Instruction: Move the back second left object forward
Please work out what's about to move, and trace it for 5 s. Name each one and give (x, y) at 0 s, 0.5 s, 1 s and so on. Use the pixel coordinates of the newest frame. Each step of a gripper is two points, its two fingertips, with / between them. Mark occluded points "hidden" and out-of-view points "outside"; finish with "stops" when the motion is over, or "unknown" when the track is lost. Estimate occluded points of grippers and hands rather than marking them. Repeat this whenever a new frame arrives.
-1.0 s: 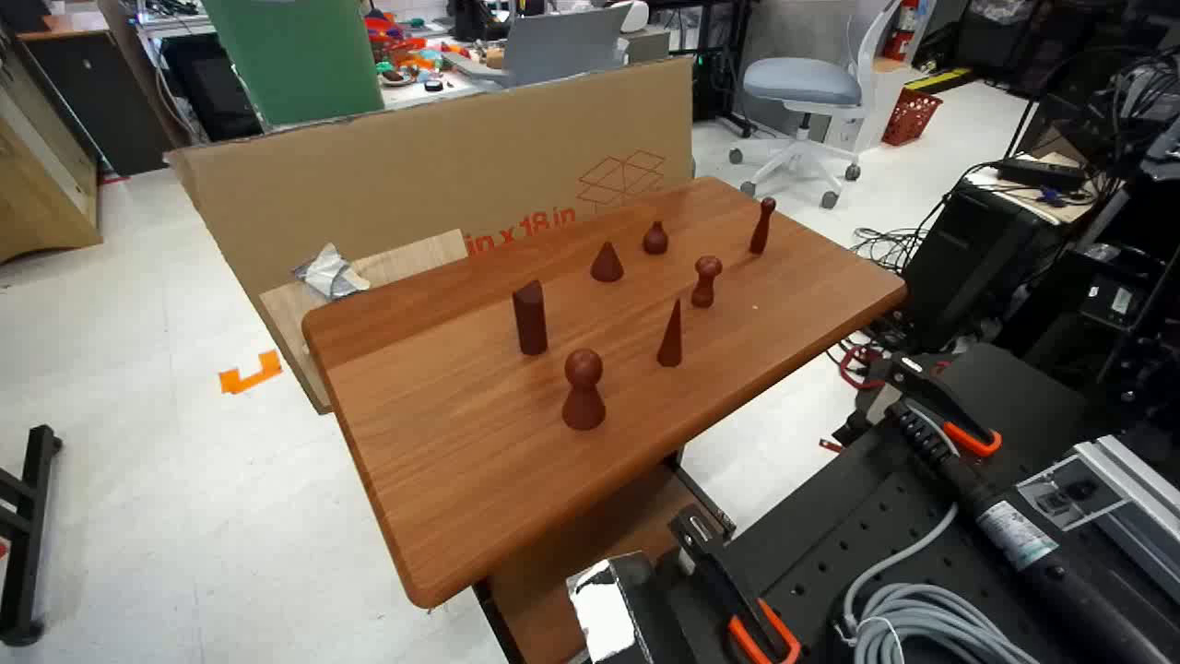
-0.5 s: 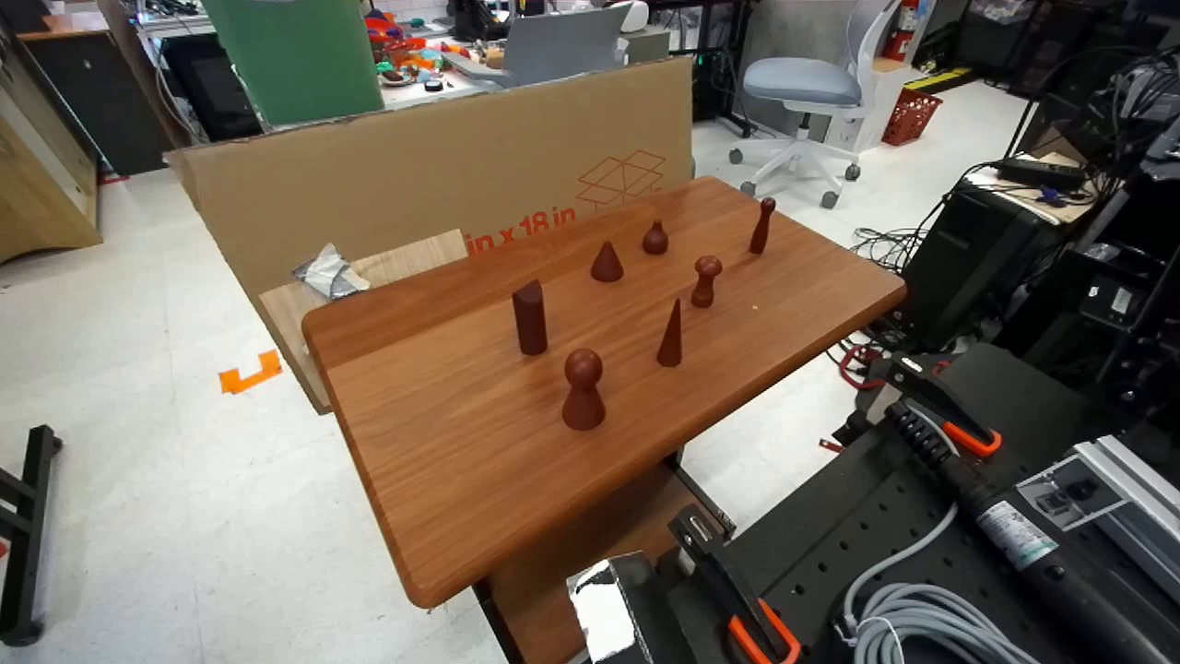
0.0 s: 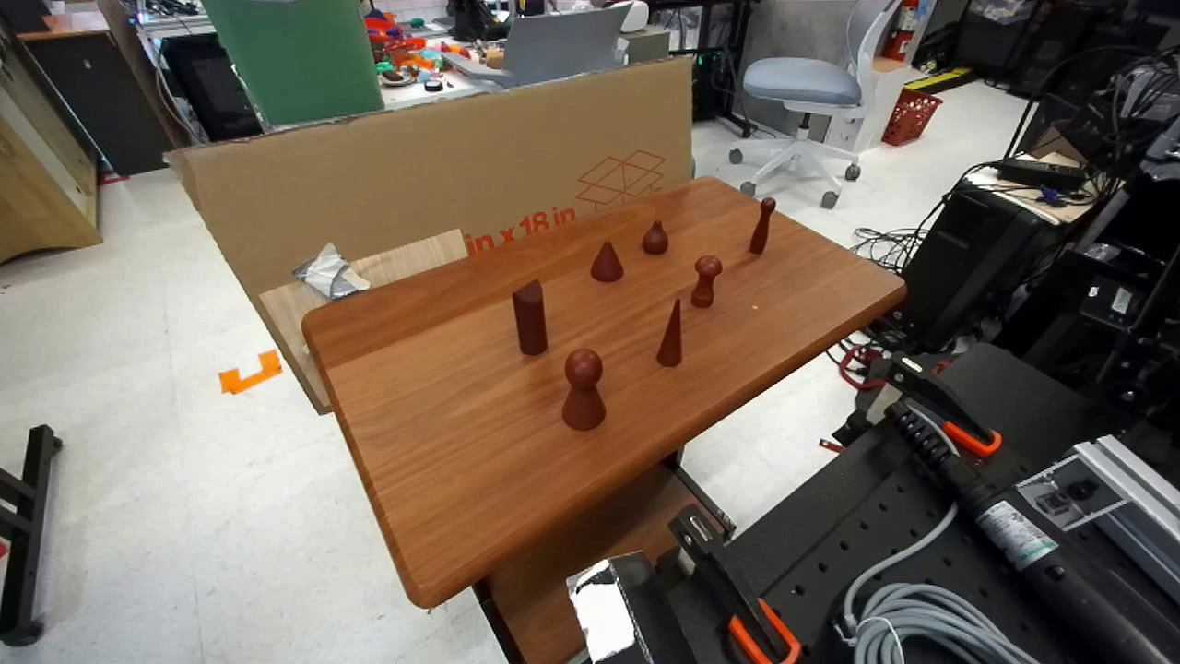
gripper: outside outside outside (789, 63)/(712, 91) (699, 147)/(633, 176) (654, 194)/(592, 221) (645, 228)/(584, 256) (624, 248)/(591, 264) (614, 248)/(599, 255) (621, 238)/(605, 245) (620, 258)/(603, 266)

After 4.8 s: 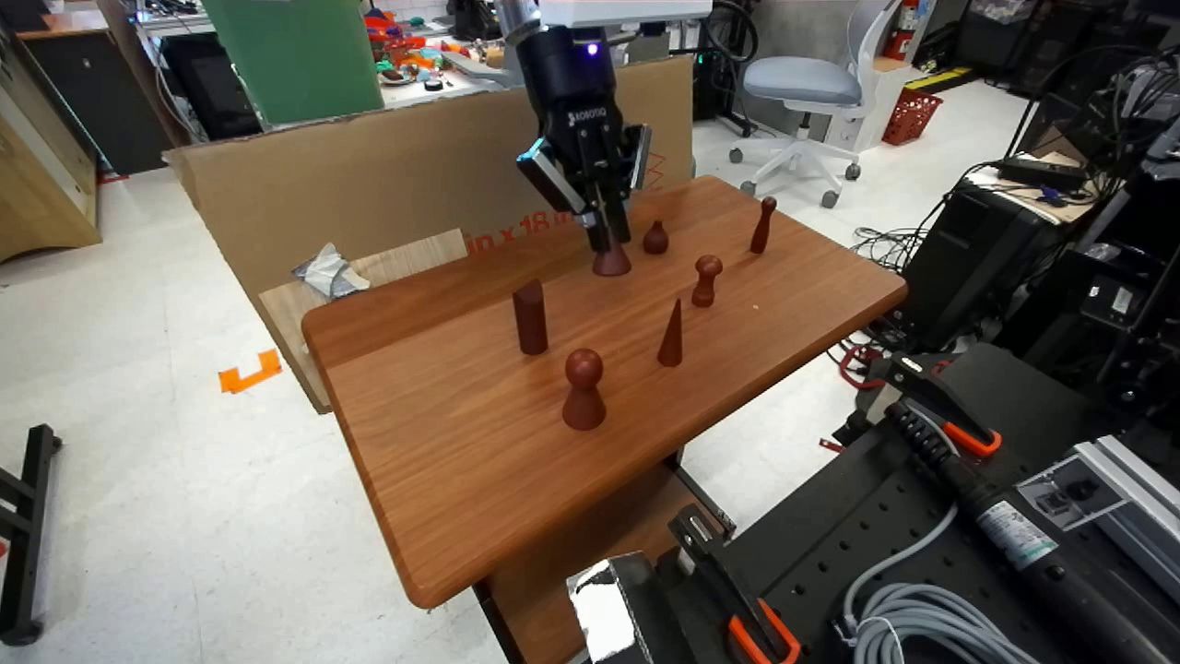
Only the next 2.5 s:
short brown wooden cone: (610, 256) (608, 296) (600, 309) (596, 317) stops
gripper: (623, 242)/(606, 250) (619, 282)/(603, 291) (610, 302)/(595, 313) (608, 281)/(566, 307) (563, 169)/(483, 200) (576, 143)/(491, 175)

